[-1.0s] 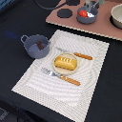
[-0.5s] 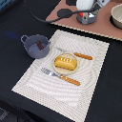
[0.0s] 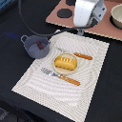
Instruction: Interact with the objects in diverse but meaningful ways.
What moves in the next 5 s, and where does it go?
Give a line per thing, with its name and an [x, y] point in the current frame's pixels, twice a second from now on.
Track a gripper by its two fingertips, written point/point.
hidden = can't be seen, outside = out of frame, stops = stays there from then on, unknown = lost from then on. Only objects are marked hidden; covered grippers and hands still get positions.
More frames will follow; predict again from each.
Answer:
yellow toy bread loaf: [66, 63] [66, 63] [66, 63] [66, 63] [66, 63] [66, 63] [65, 63] [64, 65] [69, 66] [75, 61] [70, 64]
gripper: [83, 29]/[89, 19] [77, 43]/[83, 31] [74, 52]/[79, 40] [71, 58]/[75, 45] [69, 63]/[71, 50] [66, 67]/[69, 54] [65, 71]/[68, 57] [63, 72]/[65, 64] [67, 72]/[69, 64] [79, 66]/[81, 57] [74, 68]/[77, 59]

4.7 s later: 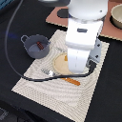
yellow toy bread loaf: [77, 59] [65, 68] [53, 77] [40, 86] [41, 88] [41, 90] [41, 92] stops
gripper: [79, 64]/[82, 55] [68, 74]/[72, 64] [50, 87]/[56, 76] [36, 92]/[43, 81] [33, 93]/[39, 82] [37, 90]/[44, 78] [39, 91]/[48, 74] [47, 83]/[56, 64] [53, 70]/[62, 51] [58, 65]/[64, 47] [63, 62]/[68, 45]

